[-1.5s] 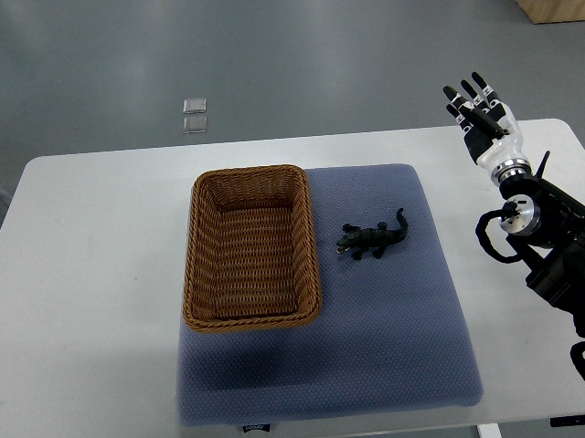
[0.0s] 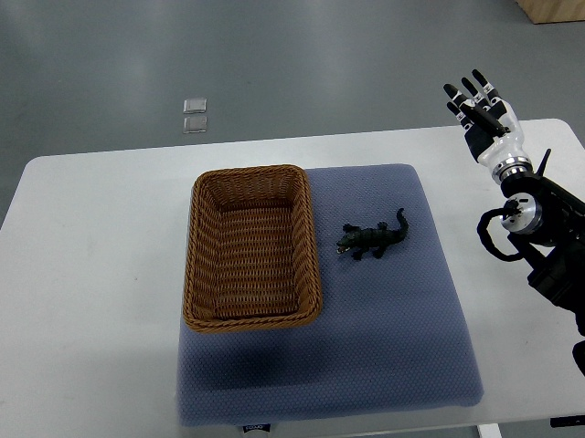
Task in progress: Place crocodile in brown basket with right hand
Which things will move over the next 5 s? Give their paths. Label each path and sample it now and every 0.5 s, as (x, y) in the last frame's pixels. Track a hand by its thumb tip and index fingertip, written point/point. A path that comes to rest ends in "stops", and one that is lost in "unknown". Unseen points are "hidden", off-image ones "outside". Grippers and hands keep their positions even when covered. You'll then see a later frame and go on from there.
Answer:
dark green toy crocodile: (373, 237) (373, 237) (373, 237) (373, 237) (373, 237) (373, 237) (371, 237) (374, 235) (373, 230) (377, 224) (334, 214)
right robot hand: (447, 87)/(475, 72) (448, 99)/(468, 57) (426, 157)/(408, 94) (412, 221)/(362, 171) (399, 254)/(348, 212) (395, 262)/(351, 218) (391, 260)/(355, 225) (396, 246)/(368, 224) (396, 242)/(372, 219) (399, 236)/(377, 213) (359, 226)/(334, 202)

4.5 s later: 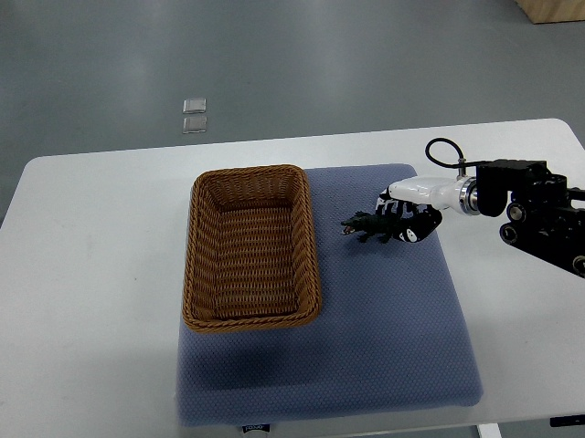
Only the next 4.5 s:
dark green toy crocodile: (378, 224) (334, 214) (290, 205) (247, 196) (242, 229) (244, 248) (248, 257) (250, 262) stops
right robot hand: (399, 236)/(377, 213) (359, 226)/(334, 202) (318, 216)/(291, 192) (277, 206)/(248, 182) (271, 238)/(240, 214) (271, 252)/(238, 233) (276, 234)/(236, 205) (288, 191)/(251, 142) (328, 110)/(335, 56) (396, 99)/(422, 72)

